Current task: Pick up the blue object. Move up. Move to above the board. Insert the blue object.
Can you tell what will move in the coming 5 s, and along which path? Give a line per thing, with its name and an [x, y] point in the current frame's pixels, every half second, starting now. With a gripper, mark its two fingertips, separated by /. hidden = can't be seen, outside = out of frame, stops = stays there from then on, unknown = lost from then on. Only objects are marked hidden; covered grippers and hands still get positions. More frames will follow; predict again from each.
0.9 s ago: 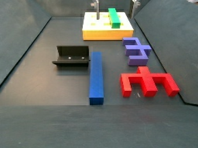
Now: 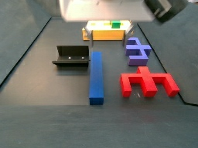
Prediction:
long blue bar: [97, 78] [97, 78] [97, 78] [97, 78] [97, 78] [97, 78] [98, 77] [99, 73] [99, 68] [100, 62] [101, 29]
gripper: [92, 44]/[123, 44] [80, 57]/[108, 57] [84, 65]/[111, 66] [85, 73]/[111, 74] [86, 73]/[111, 74] [86, 73]/[111, 74] [92, 72]/[103, 73] [94, 71]/[105, 71] [92, 68]/[104, 69] [93, 57]/[105, 58] [91, 17]/[107, 18]

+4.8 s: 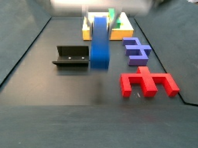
long blue bar: [100, 44] [102, 8] hidden hidden hidden hidden hidden [98, 5] [99, 13] [100, 18] [100, 18]
gripper: [92, 38]/[106, 39] outside outside outside outside outside outside [93, 2]/[100, 3] [94, 12]/[101, 12] [96, 16]/[103, 17] [95, 17]/[102, 17]

